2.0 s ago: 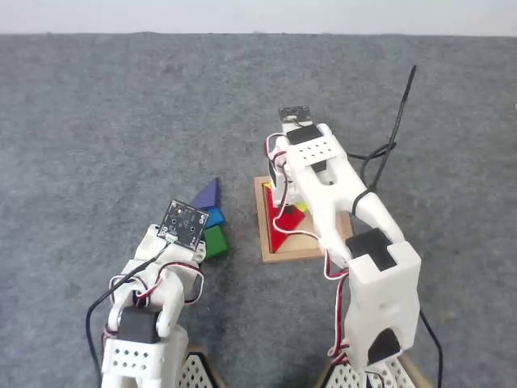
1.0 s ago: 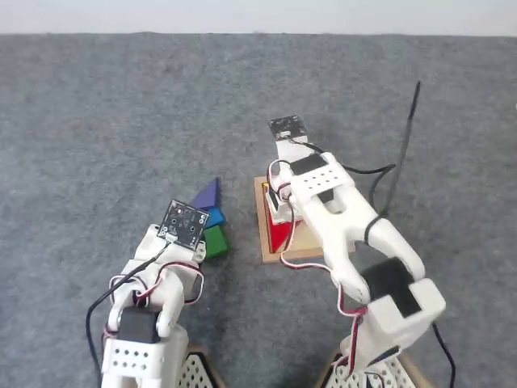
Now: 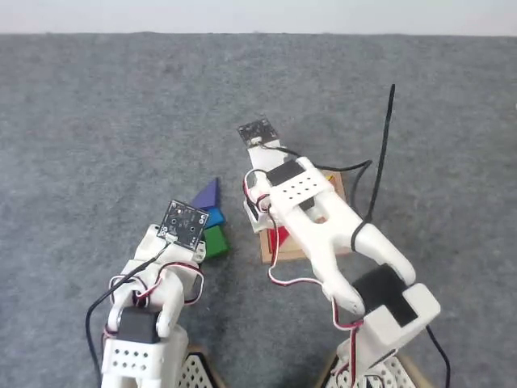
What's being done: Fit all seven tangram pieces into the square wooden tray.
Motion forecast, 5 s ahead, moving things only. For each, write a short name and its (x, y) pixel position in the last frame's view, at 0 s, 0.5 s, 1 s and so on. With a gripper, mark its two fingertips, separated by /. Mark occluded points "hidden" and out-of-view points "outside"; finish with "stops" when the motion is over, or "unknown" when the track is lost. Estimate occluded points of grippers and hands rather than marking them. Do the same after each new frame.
left gripper: (174, 228)/(186, 232) (174, 228)/(186, 232) (174, 228)/(186, 232) (174, 228)/(186, 232) (174, 228)/(186, 232) (174, 228)/(186, 232) (172, 226)/(185, 232) (157, 218)/(179, 234) (168, 202)/(192, 225) (190, 210)/(214, 231) (193, 227)/(217, 251)
right gripper: (273, 215)/(281, 212) (278, 212)/(286, 209) (304, 212)/(312, 210) (345, 215)/(353, 214) (329, 215)/(337, 213) (333, 209)/(341, 207) (366, 226)/(374, 225) (409, 262)/(417, 263) (413, 271)/(421, 272) stops

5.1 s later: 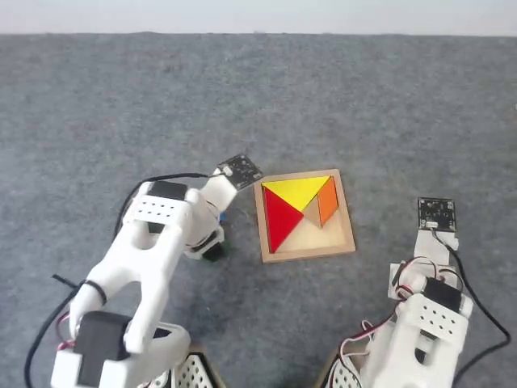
green square piece: (211, 242) (216, 241) (221, 230) (229, 235) hidden hidden hidden hidden hidden (315, 233) (315, 233)
left gripper: (192, 230)/(217, 255) (199, 229)/(211, 262) (206, 218)/(217, 239) (219, 223)/(230, 247) (230, 220)/(241, 245) (240, 212)/(250, 236) (263, 213)/(274, 237) (289, 217)/(301, 240) (307, 218)/(321, 240) (298, 207)/(314, 225) (311, 214)/(326, 231)
right gripper: (412, 272)/(420, 273) (412, 272)/(420, 273) (412, 272)/(420, 273) (412, 272)/(420, 273) (412, 272)/(420, 273) (412, 272)/(420, 273) (420, 274)/(428, 276) (430, 277)/(439, 279) (438, 279)/(446, 281) (439, 279)/(447, 281) (448, 280)/(456, 284)

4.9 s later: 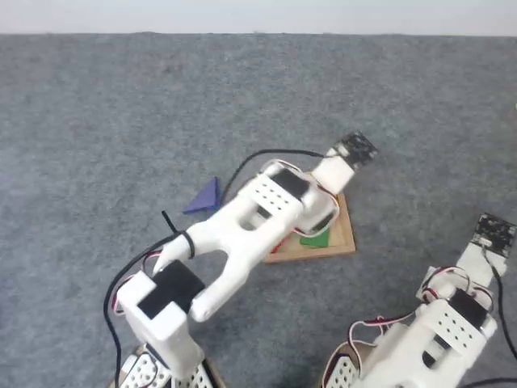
left gripper: (309, 209)/(325, 227) (319, 232)/(330, 247) (313, 229)/(323, 245) (307, 226)/(318, 241) (305, 224)/(317, 238) (305, 223)/(317, 238) (307, 222)/(318, 236) (247, 197)/(261, 211) (168, 192)/(183, 206) (172, 200)/(188, 215) (192, 191)/(208, 207)
right gripper: (448, 280)/(456, 284) (448, 280)/(456, 284) (448, 280)/(456, 284) (453, 280)/(461, 283) (462, 278)/(470, 282) (462, 278)/(470, 282) (462, 278)/(470, 282) (467, 279)/(475, 284) outside outside (486, 289)/(493, 293)

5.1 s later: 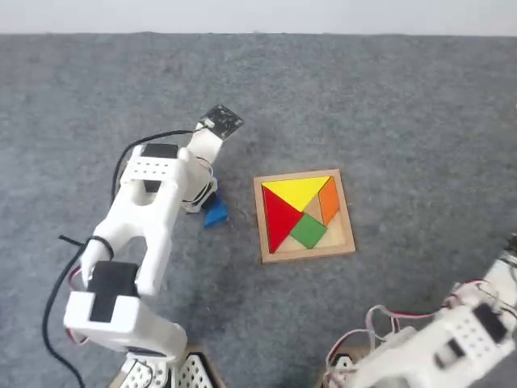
purple triangle piece: (205, 199) (205, 199) (205, 199) (203, 198) (196, 189) (209, 184) (253, 200) (297, 217) (322, 228) (332, 234) (332, 234)
small blue triangle piece: (216, 215) (216, 215) (215, 216) (209, 217) (200, 217) stops
left gripper: (195, 188)/(211, 205) (197, 189)/(215, 207) (198, 190)/(217, 209) (198, 189)/(219, 208) (193, 180)/(212, 195) (206, 175)/(221, 188) (251, 191)/(266, 205) (296, 207)/(311, 221) (320, 217)/(335, 230) (328, 221)/(344, 233) (325, 217)/(340, 230)
right gripper: (486, 289)/(493, 293) (449, 263)/(457, 264) (470, 284)/(477, 288) (482, 298)/(489, 303) (479, 302)/(486, 307) stops

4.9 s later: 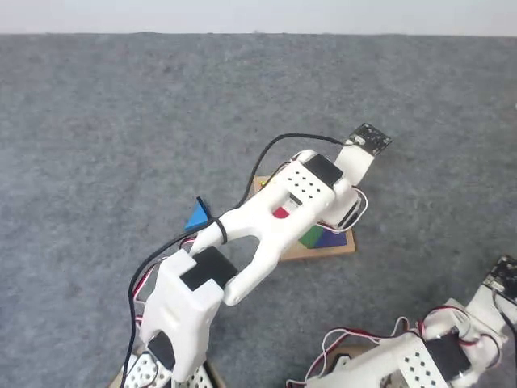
small blue triangle piece: (198, 217) (198, 217) hidden (198, 217) (198, 217) hidden (201, 205) hidden hidden hidden (238, 212)
left gripper: (326, 215)/(343, 228) (317, 224)/(332, 237) (301, 192)/(318, 207) (191, 192)/(209, 207) (188, 213)/(207, 231) (190, 215)/(204, 233) (188, 204)/(200, 219) (195, 204)/(209, 220) (198, 204)/(211, 219) (211, 203)/(222, 217) (232, 202)/(239, 216)

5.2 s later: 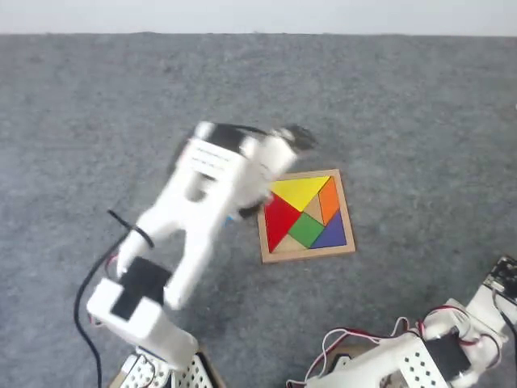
small blue triangle piece: (238, 212) hidden hidden hidden (289, 244) stops
left gripper: (241, 201)/(246, 215) (286, 236)/(286, 252) (289, 240)/(289, 257) (291, 239)/(291, 258) (290, 221)/(292, 240) (268, 204)/(277, 221) (181, 175)/(199, 183) (168, 205)/(181, 209) (171, 219)/(184, 222) (175, 221)/(188, 225) (179, 223)/(191, 227)
right gripper: (477, 305)/(484, 310) (477, 305)/(484, 310) (477, 305)/(484, 310) (477, 305)/(484, 310) (477, 305)/(484, 310) (477, 305)/(484, 310) (443, 270)/(451, 272) (409, 251)/(417, 251) stops

